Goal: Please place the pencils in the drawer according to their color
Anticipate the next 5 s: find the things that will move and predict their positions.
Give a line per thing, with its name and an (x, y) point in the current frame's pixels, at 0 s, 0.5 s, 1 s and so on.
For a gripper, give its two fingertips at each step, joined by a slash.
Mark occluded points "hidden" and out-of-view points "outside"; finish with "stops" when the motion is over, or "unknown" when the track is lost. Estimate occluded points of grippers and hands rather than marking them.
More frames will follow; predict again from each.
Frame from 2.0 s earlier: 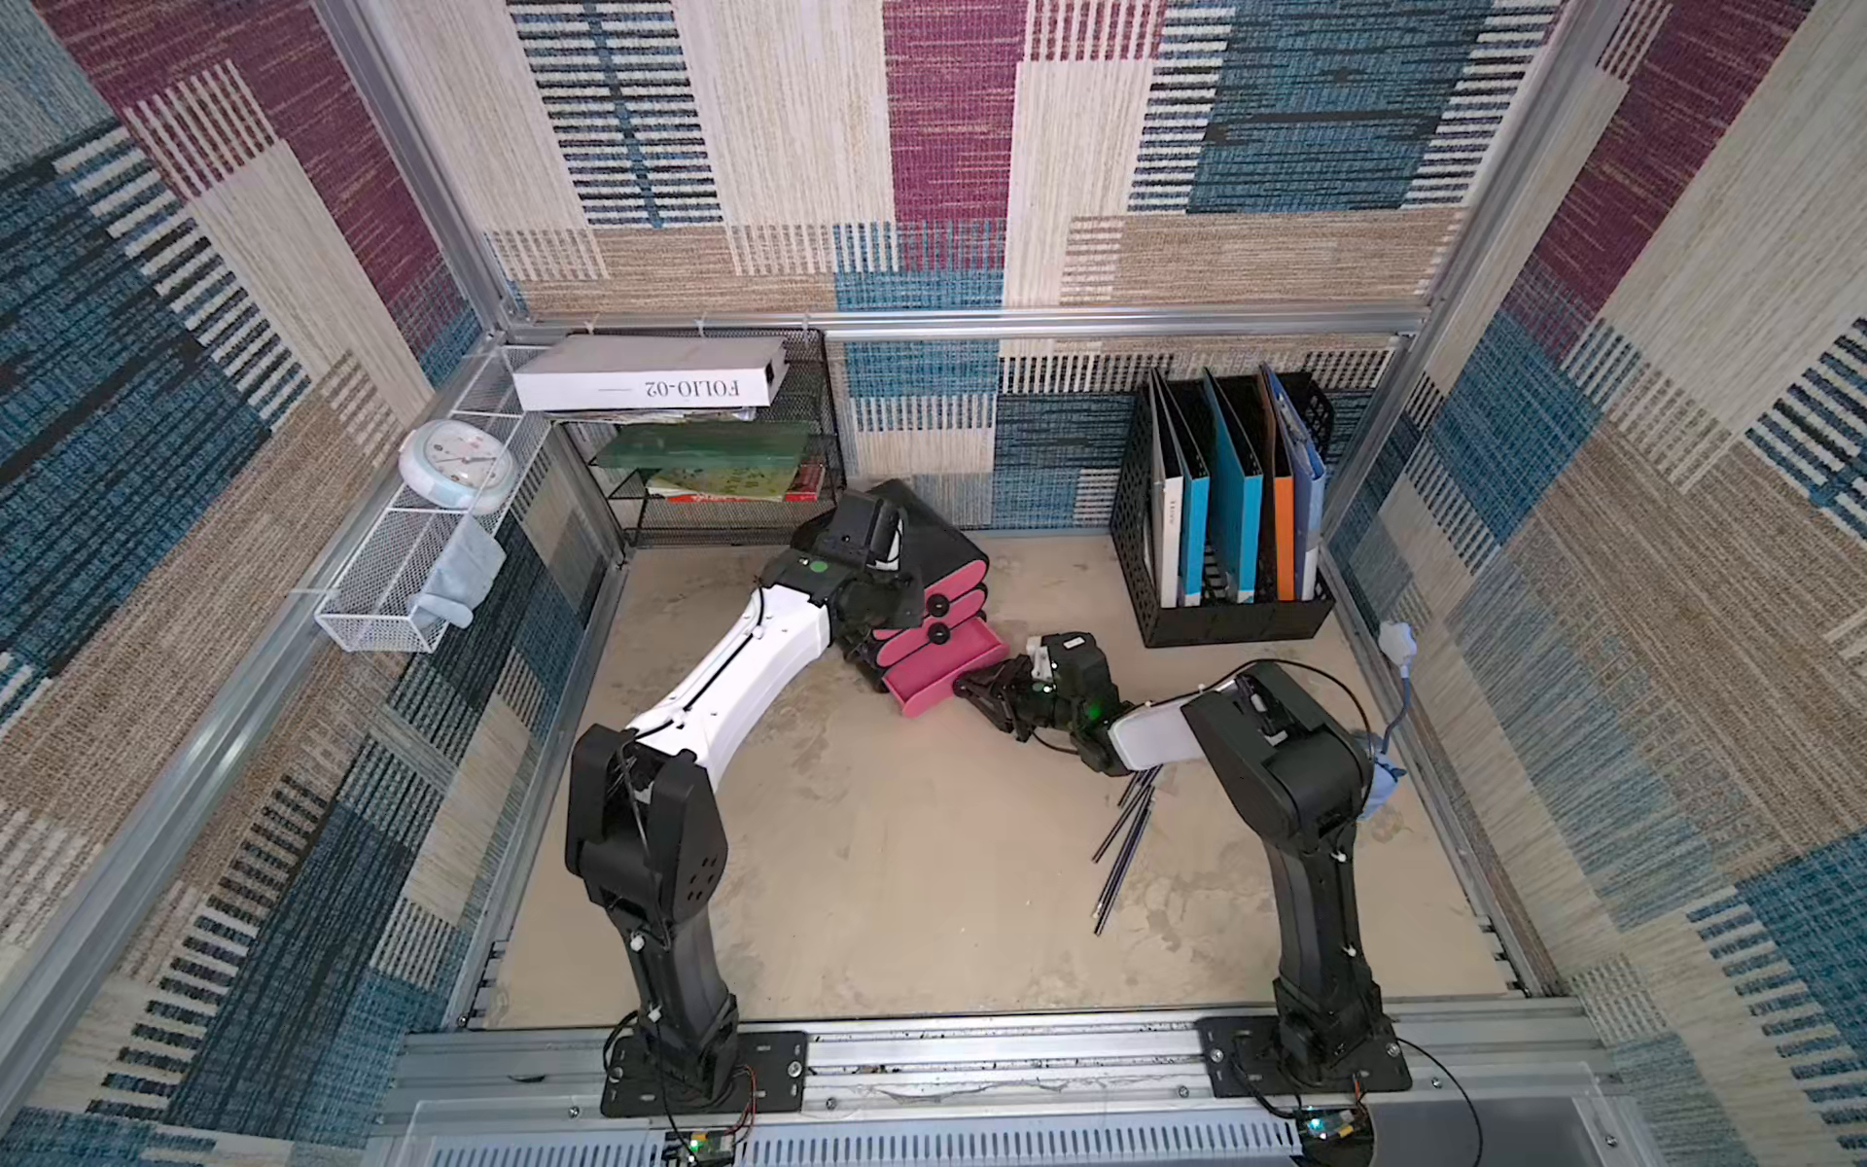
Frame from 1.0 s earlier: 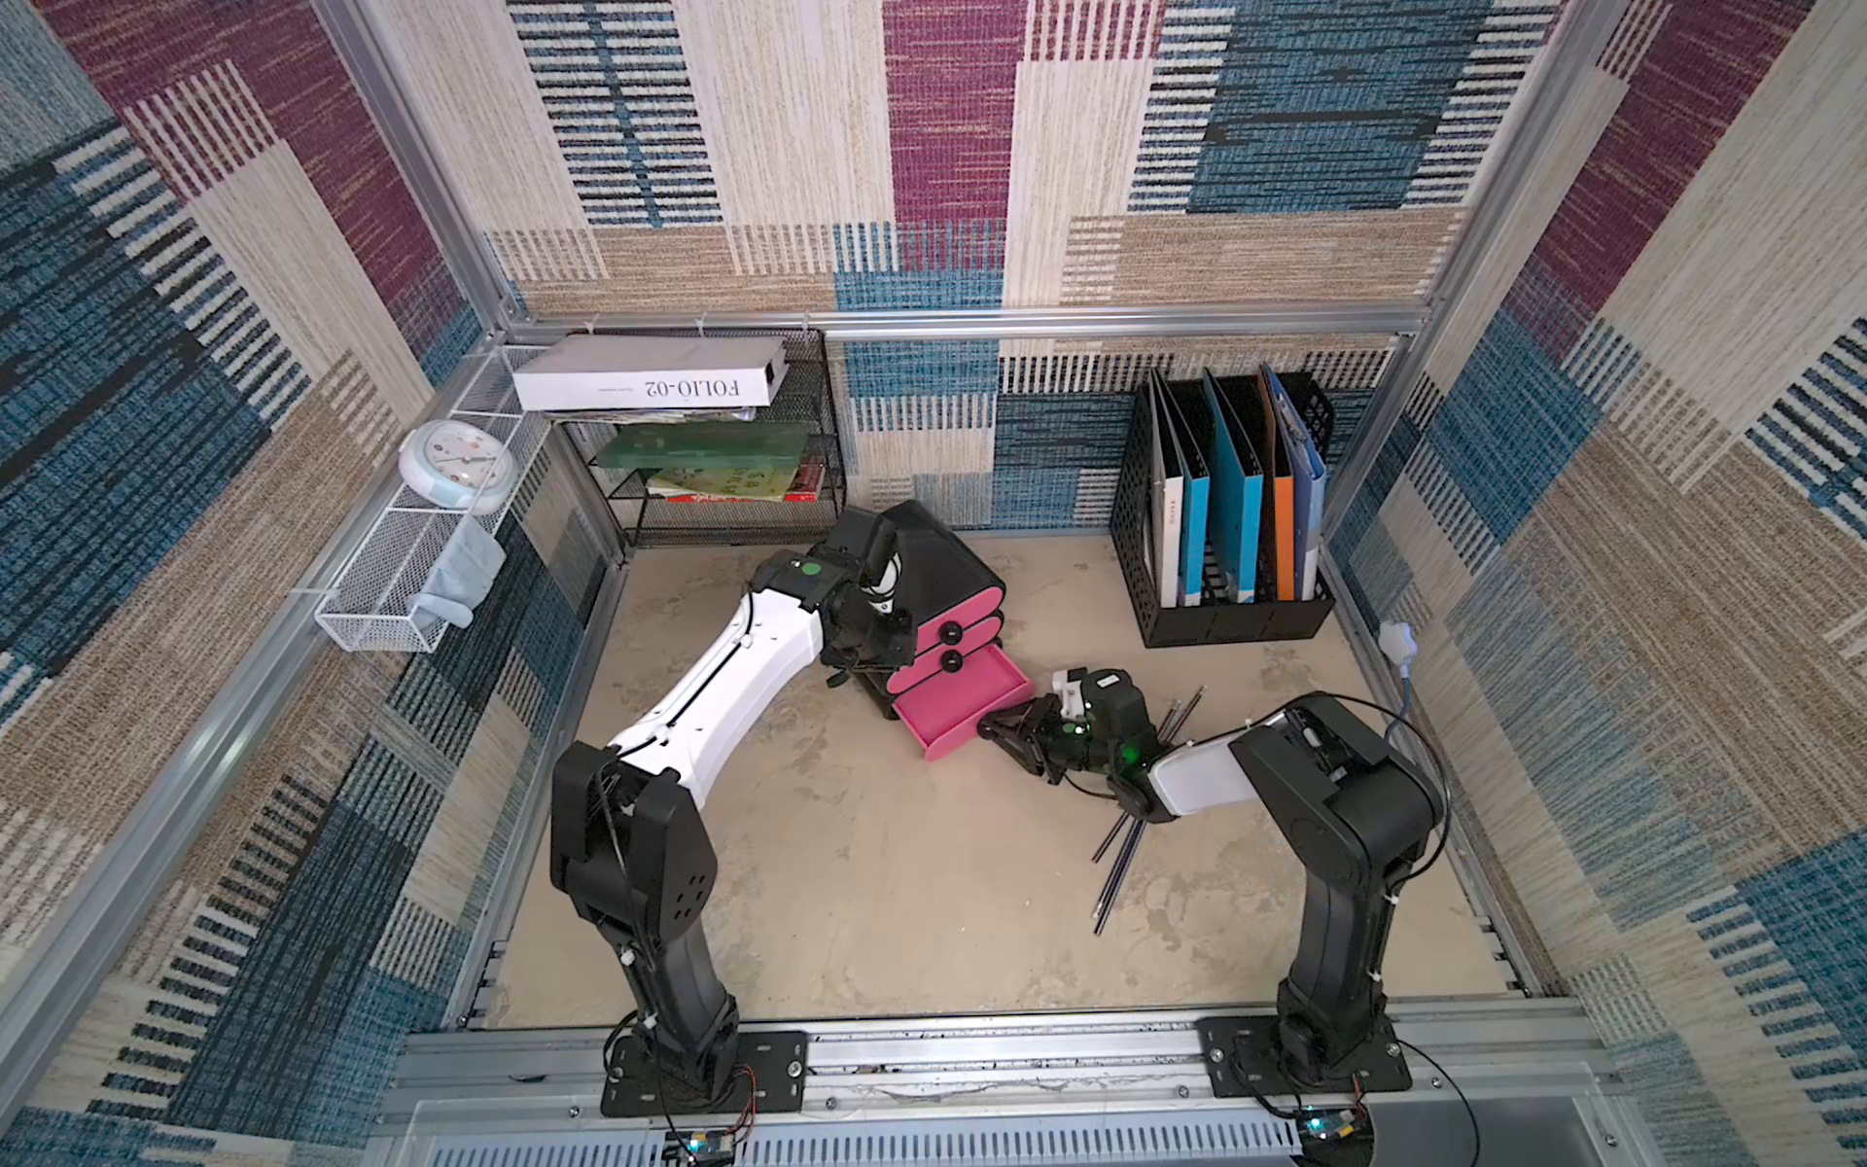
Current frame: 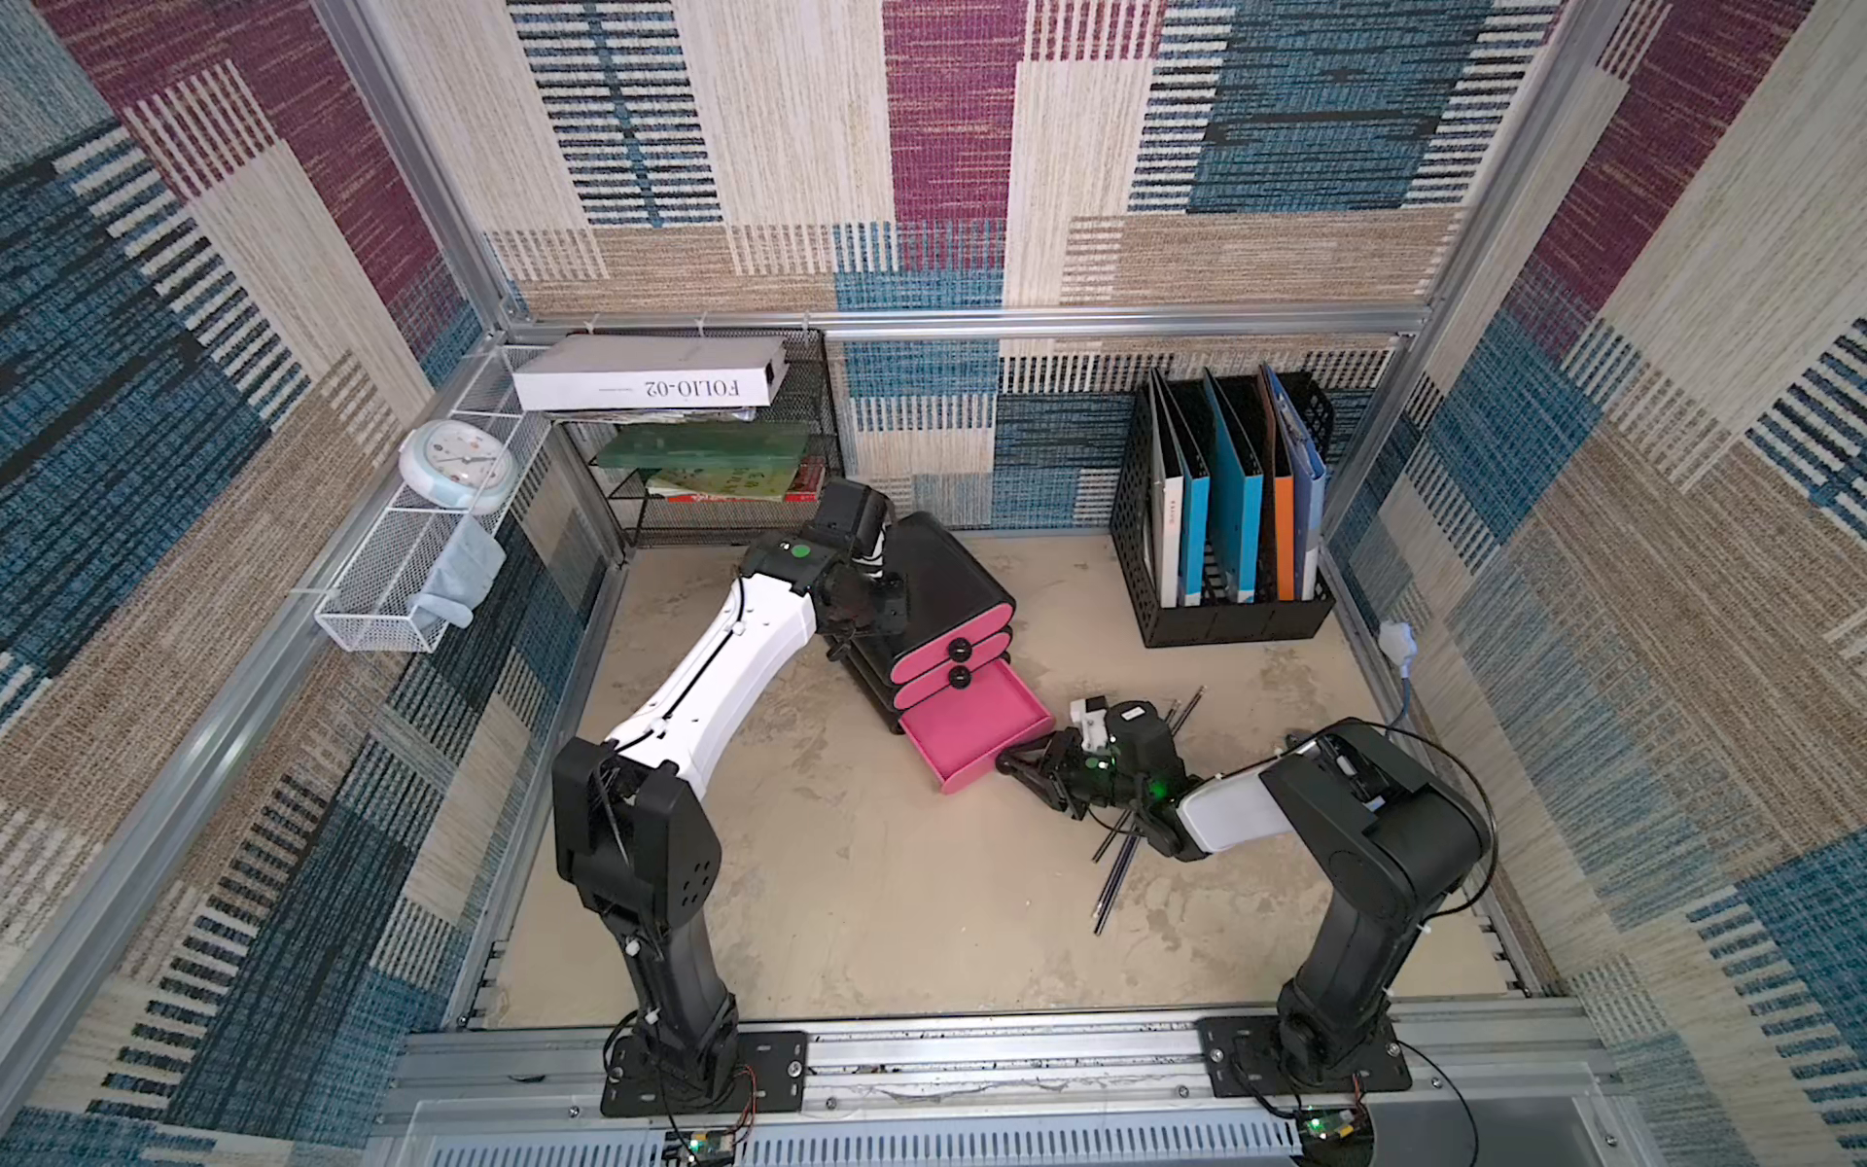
robot's left gripper: (880, 616)/(900, 614) (876, 606)/(907, 603) (870, 567)/(924, 561) (908, 645)/(979, 654) (964, 783)/(1041, 816) (997, 843)/(1071, 891) (1049, 814)/(1117, 866) (1063, 793)/(1119, 833) (1070, 808)/(1117, 844) stops
robot's right gripper: (1005, 752)/(1013, 767) (999, 737)/(1020, 772) (1005, 715)/(1039, 755) (1069, 682)/(1107, 727) (1122, 695)/(1163, 748) (1135, 695)/(1181, 747) (1169, 722)/(1212, 782) (1183, 732)/(1219, 798) (1177, 744)/(1208, 810) stops

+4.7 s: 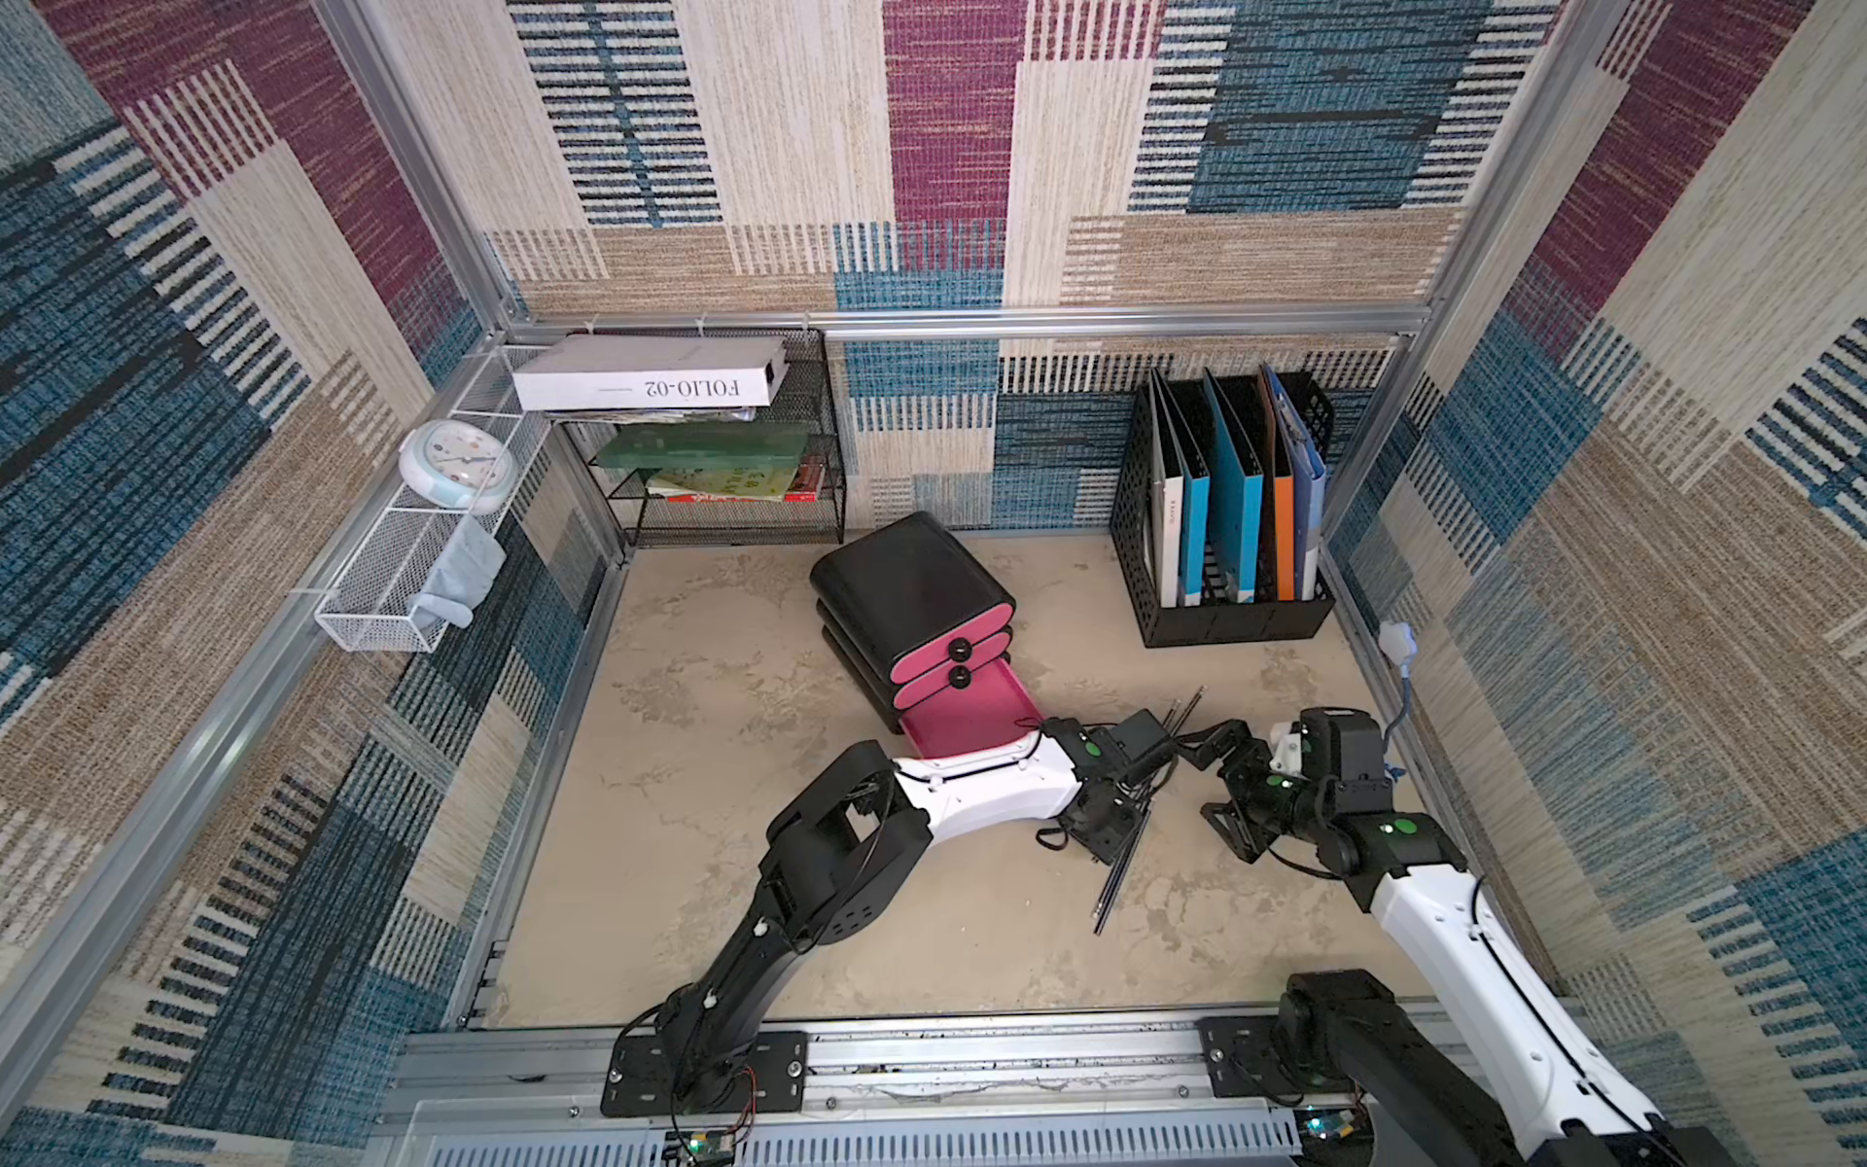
robot's left gripper: (1077, 816)/(1114, 845) (1079, 819)/(1109, 844) (1088, 824)/(1106, 839) (1093, 826)/(1103, 835) (1097, 829)/(1100, 831) (1105, 832)/(1107, 835) (1084, 809)/(1087, 811) (996, 787)/(999, 788) (950, 770)/(954, 770) (956, 755)/(959, 756) (946, 741)/(977, 745)

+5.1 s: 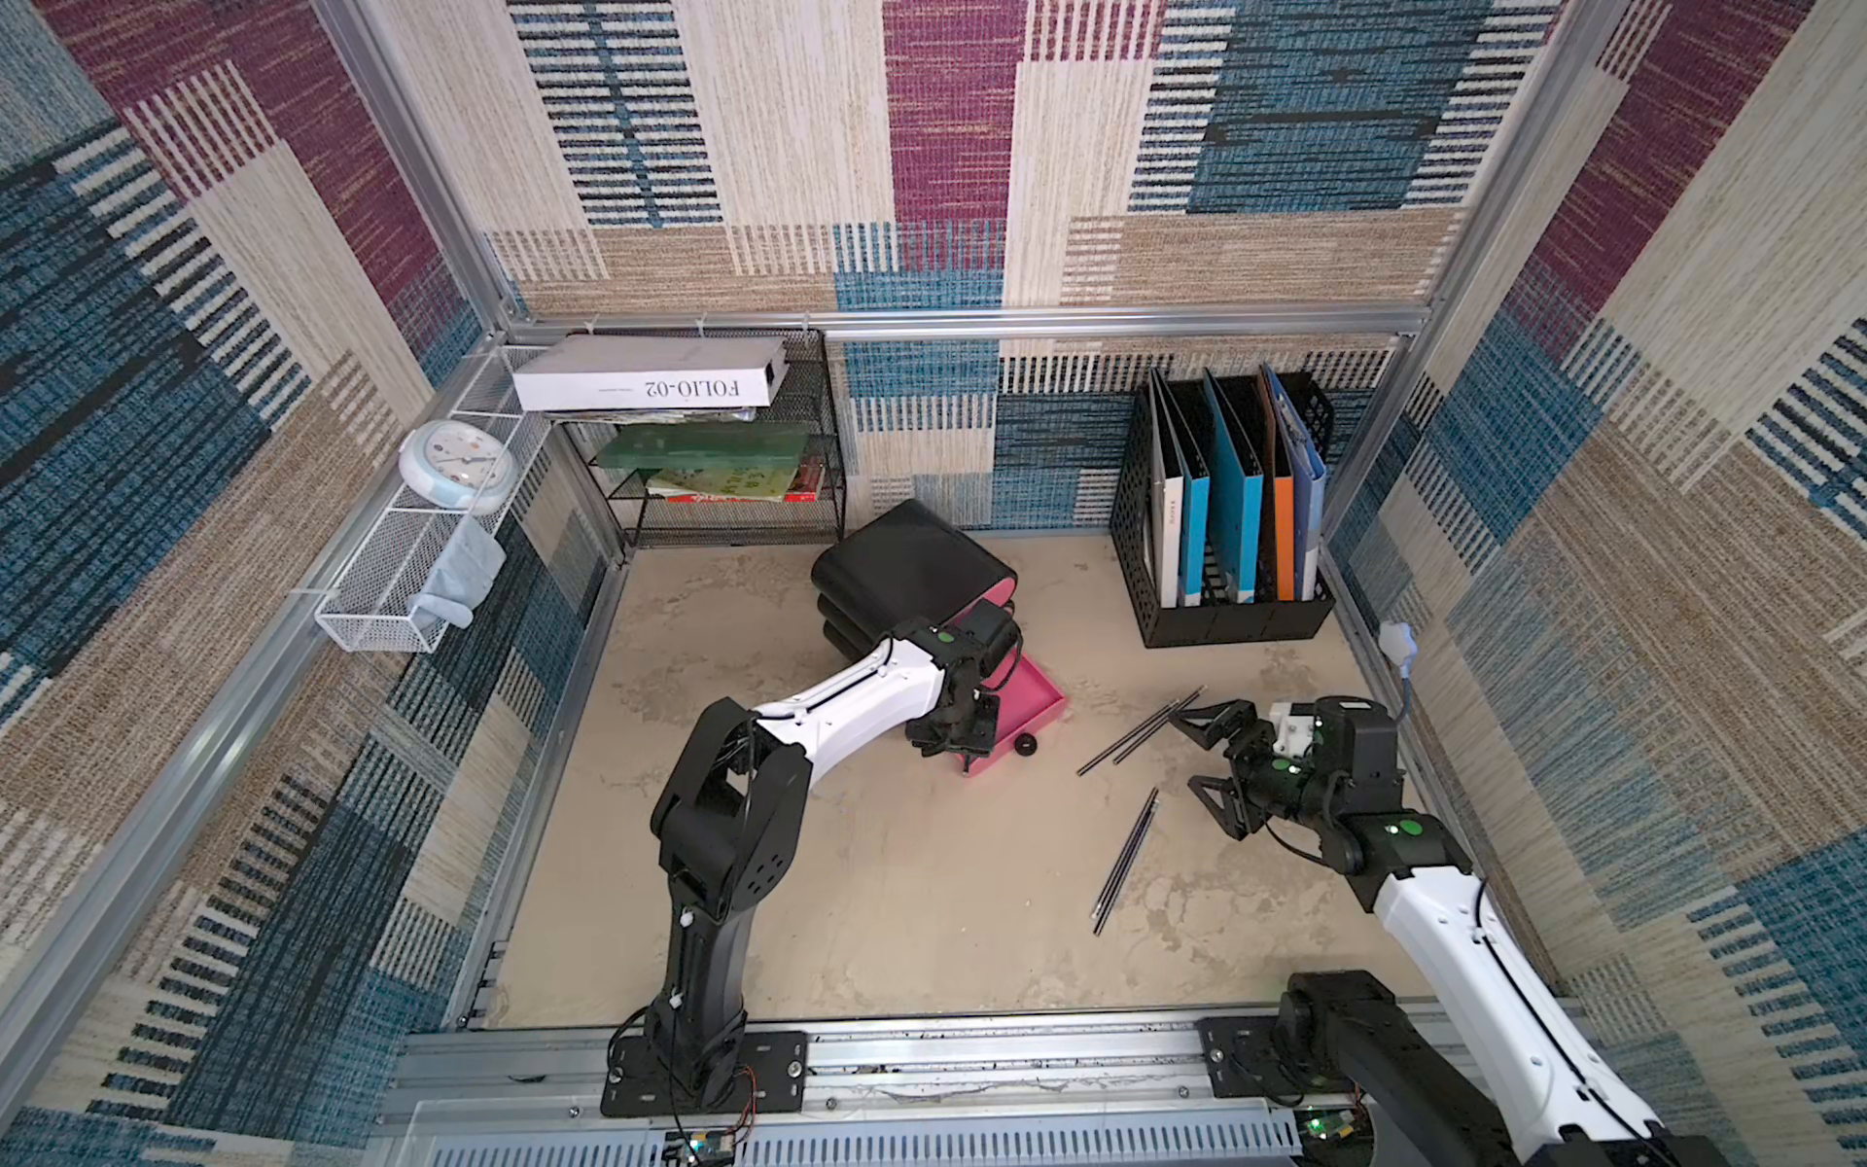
robot's left gripper: (943, 742)/(978, 746) (946, 738)/(985, 742) (961, 726)/(996, 729) (964, 721)/(988, 725) (978, 729)/(994, 733) (1015, 695)/(1055, 708) (1012, 699)/(1056, 716) (1027, 734)/(1070, 753) (1041, 754)/(1084, 774) (1011, 685)/(1059, 698) (988, 719)/(1027, 729)

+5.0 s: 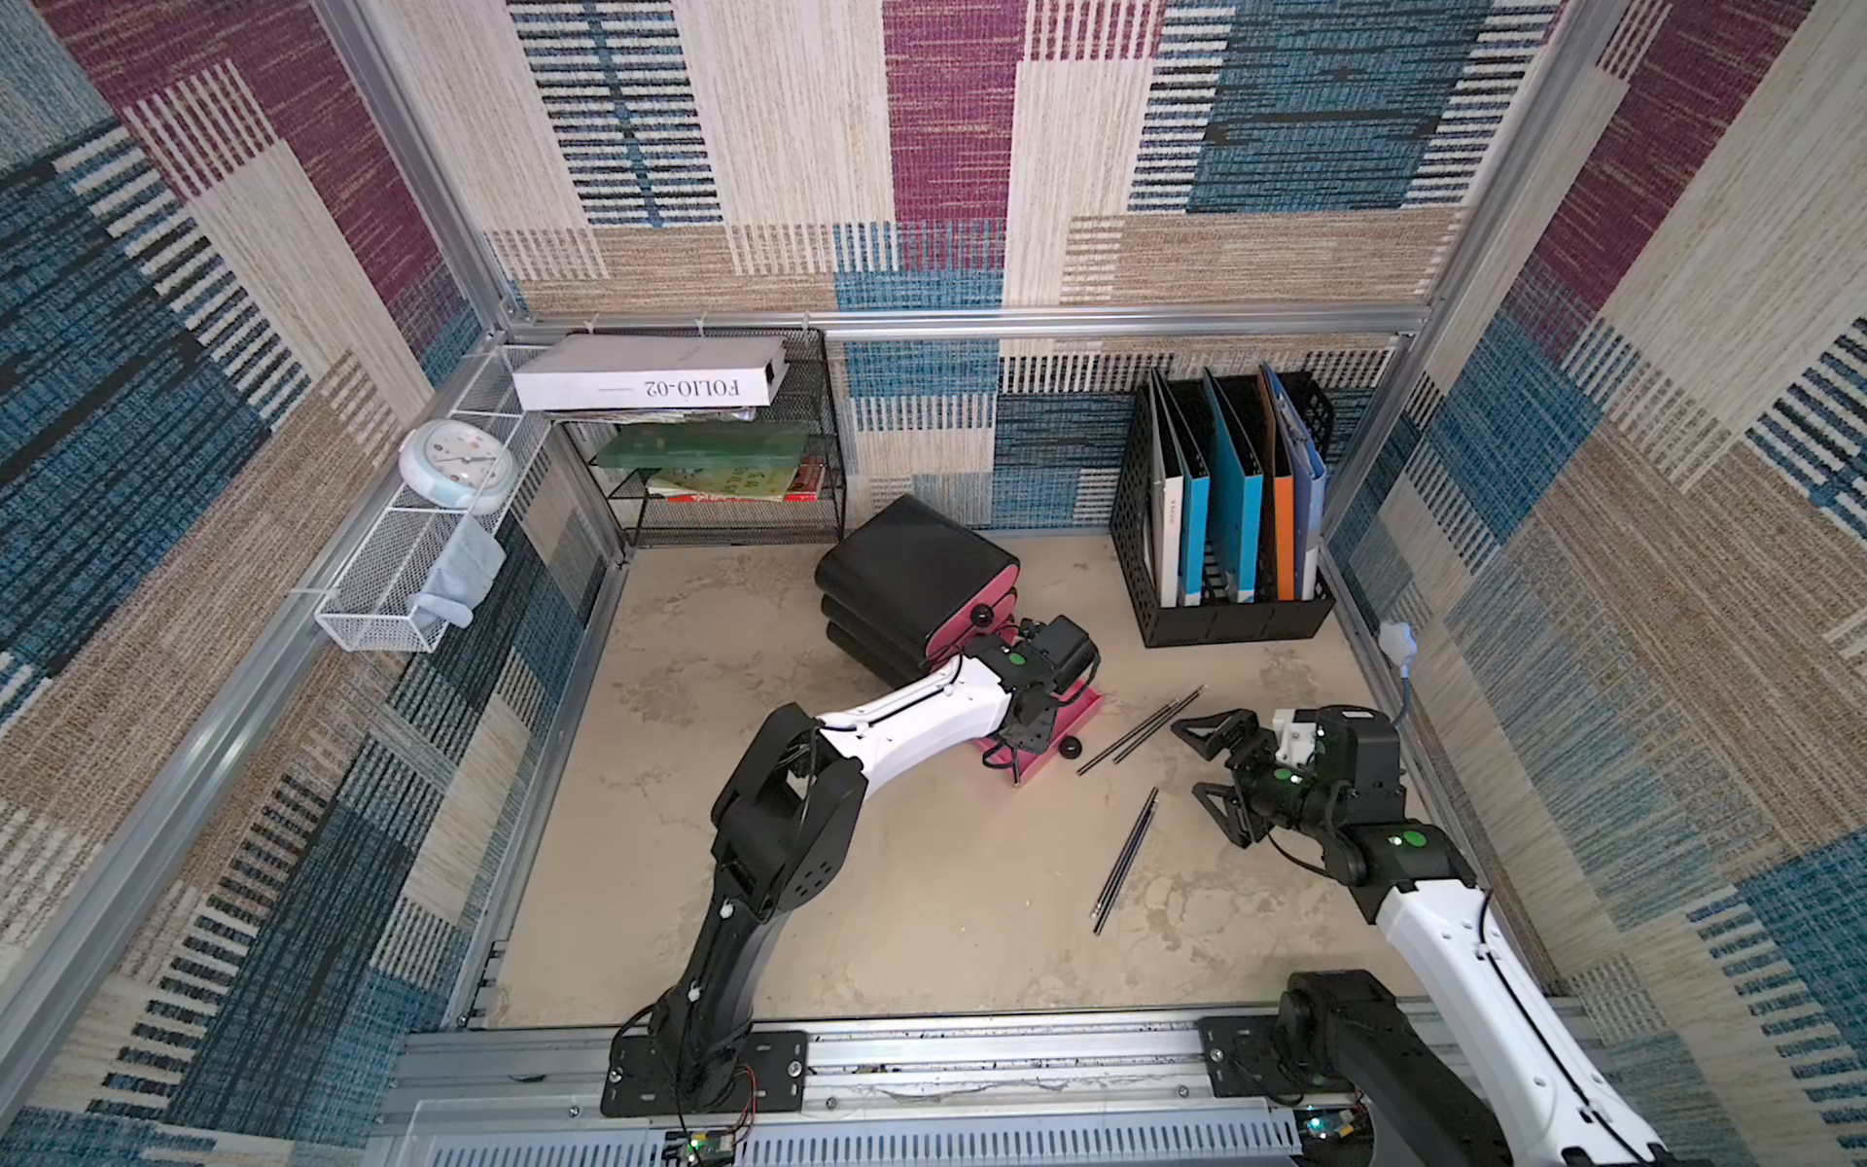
robot's left gripper: (988, 719)/(1027, 729) (995, 729)/(1028, 738) (1002, 737)/(1022, 743) (1011, 739)/(1017, 741) (1019, 727)/(1025, 728) (1021, 704)/(1027, 705) (997, 707)/(1048, 712) (1015, 718)/(1074, 718) (1084, 711)/(1141, 684) (1155, 656)/(1215, 607) (1145, 661)/(1207, 612)
robot's right gripper: (1176, 725)/(1194, 786) (1176, 726)/(1194, 787) (1176, 726)/(1194, 787) (1176, 726)/(1194, 786) (1176, 728)/(1194, 789) (1176, 729)/(1195, 789) (1177, 737)/(1198, 798) (1183, 751)/(1212, 811) (1185, 787)/(1222, 848) stops

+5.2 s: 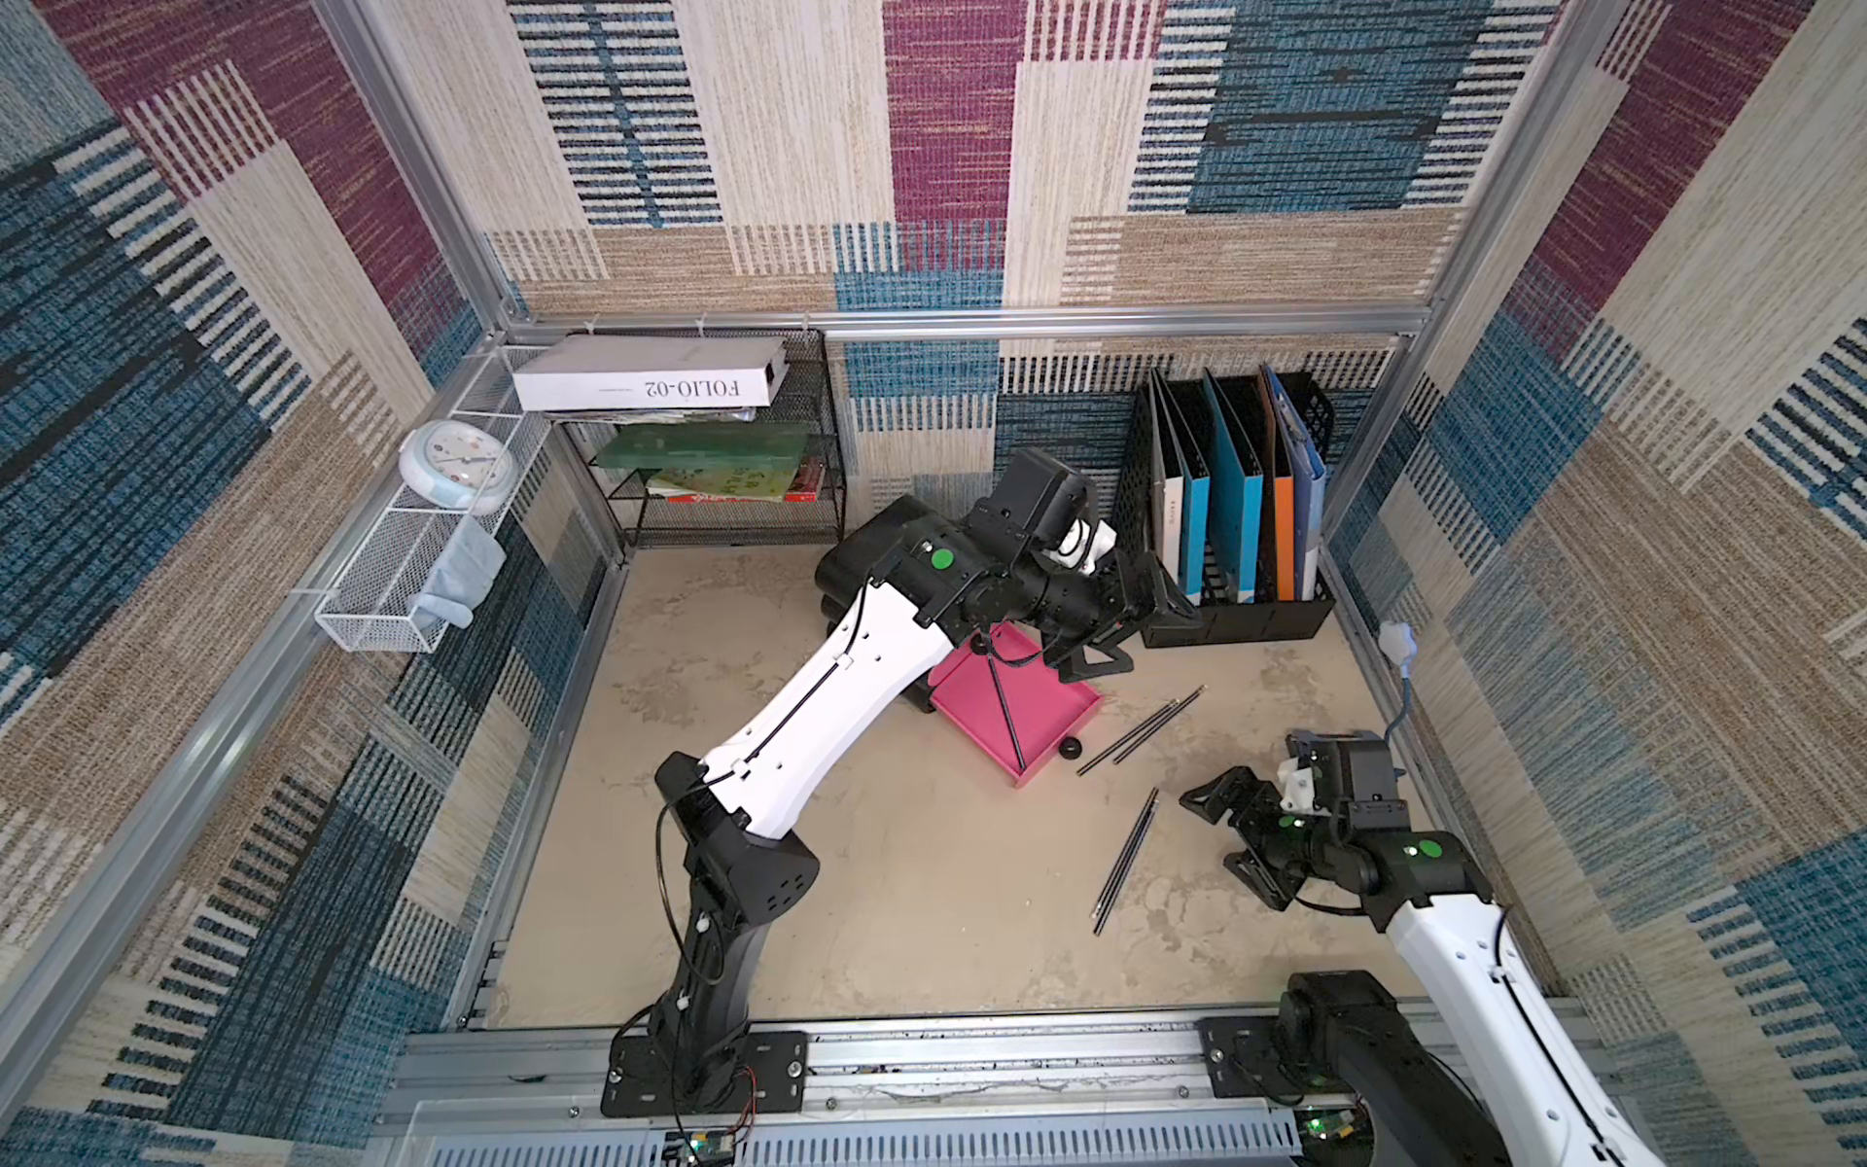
robot's left gripper: (1135, 663)/(1198, 620) (1076, 663)/(1150, 665) (1100, 671)/(1168, 708) (1119, 691)/(1179, 735) (1124, 696)/(1159, 724) (1126, 702)/(1158, 728) (1120, 707)/(1147, 729) (1122, 713)/(1143, 731) (1137, 725)/(1148, 734) (1143, 729)/(1146, 731) (1140, 717)/(1142, 718)
robot's right gripper: (1183, 798)/(1225, 858) (1183, 795)/(1225, 855) (1191, 822)/(1230, 885) (1199, 844)/(1239, 910) stops

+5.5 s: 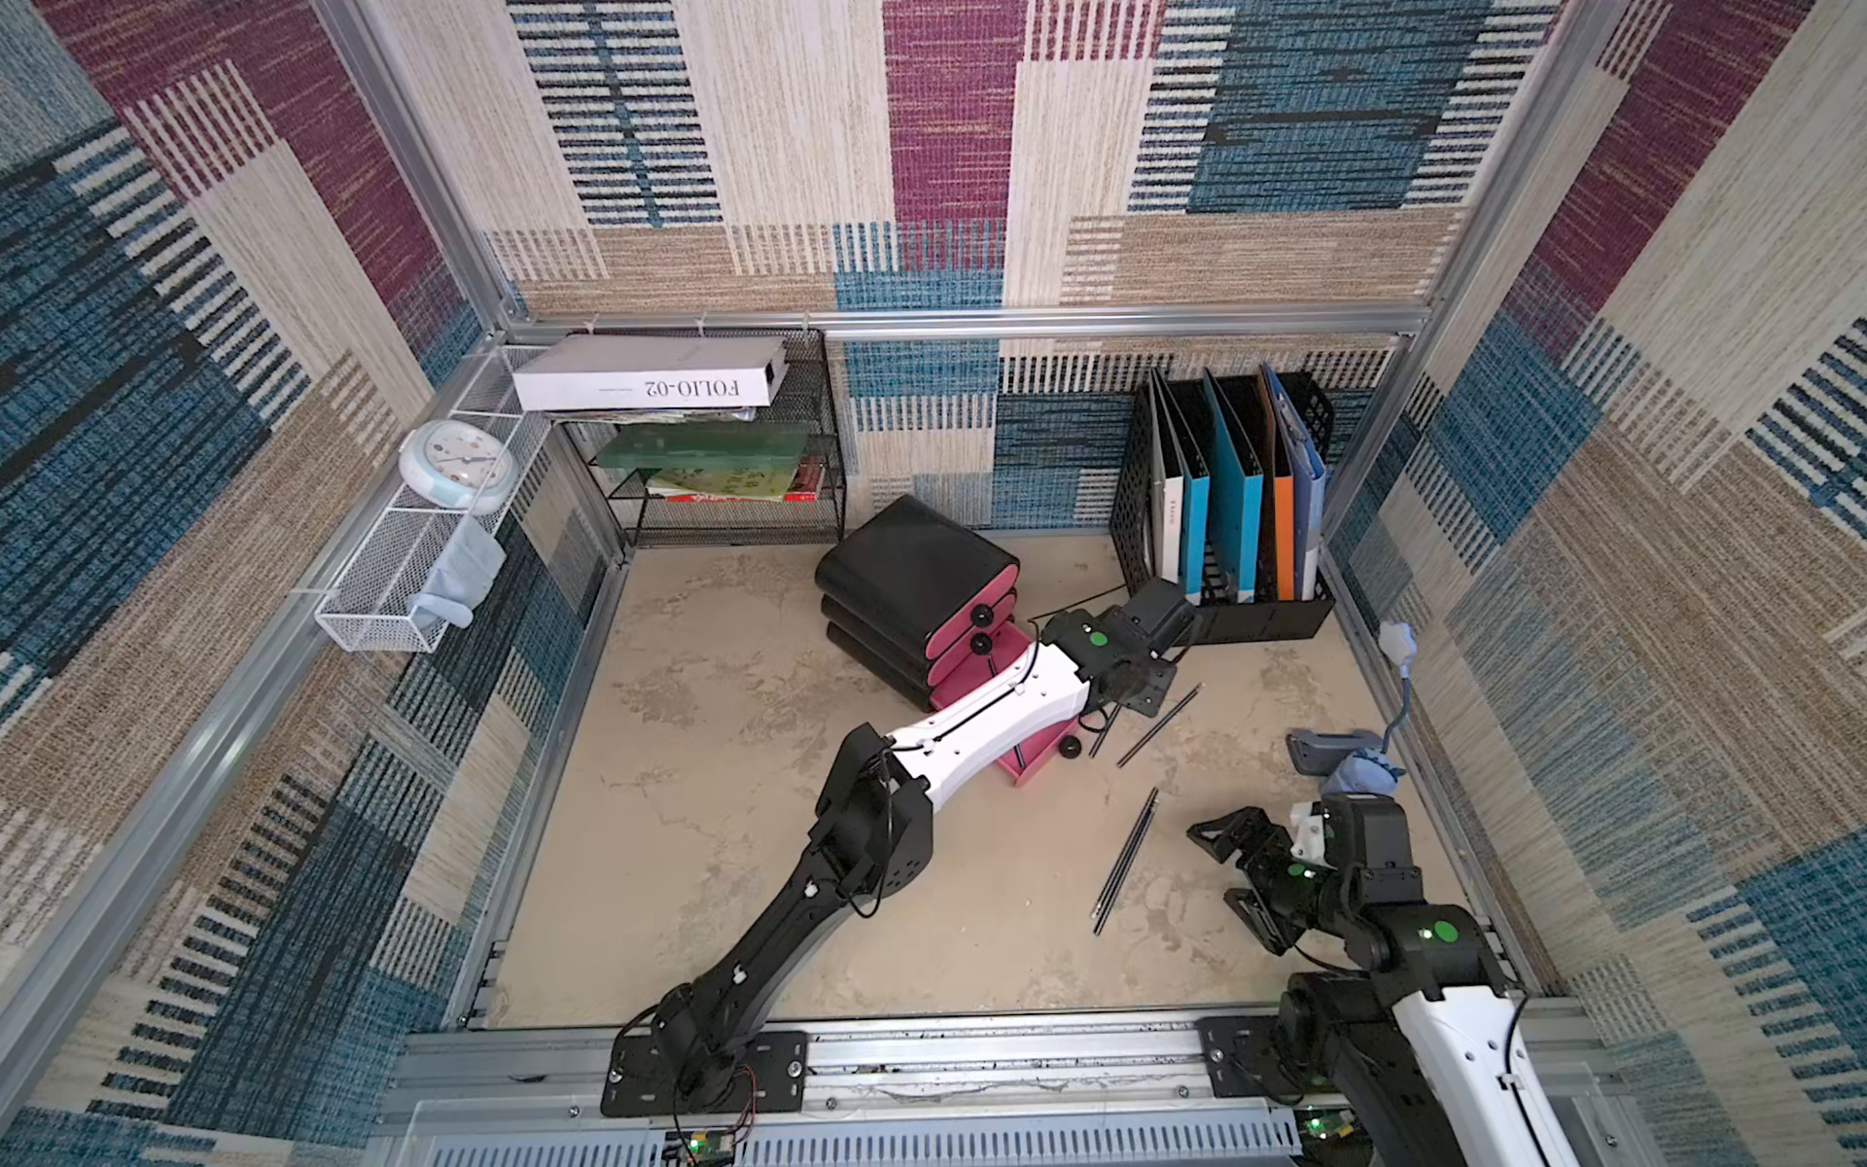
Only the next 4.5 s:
dark gray pencil: (1123, 703) (1059, 694) (1030, 703) (1024, 714) stops
robot's left gripper: (1134, 678)/(1137, 679) (1045, 671)/(1047, 672) (1016, 655)/(1019, 655) (1012, 675)/(1015, 675) (1012, 674)/(1050, 676) (1075, 658)/(1118, 669) (1131, 694)/(1171, 718) (1134, 729)/(1170, 756) (1123, 739)/(1155, 766) (1132, 742)/(1150, 759)

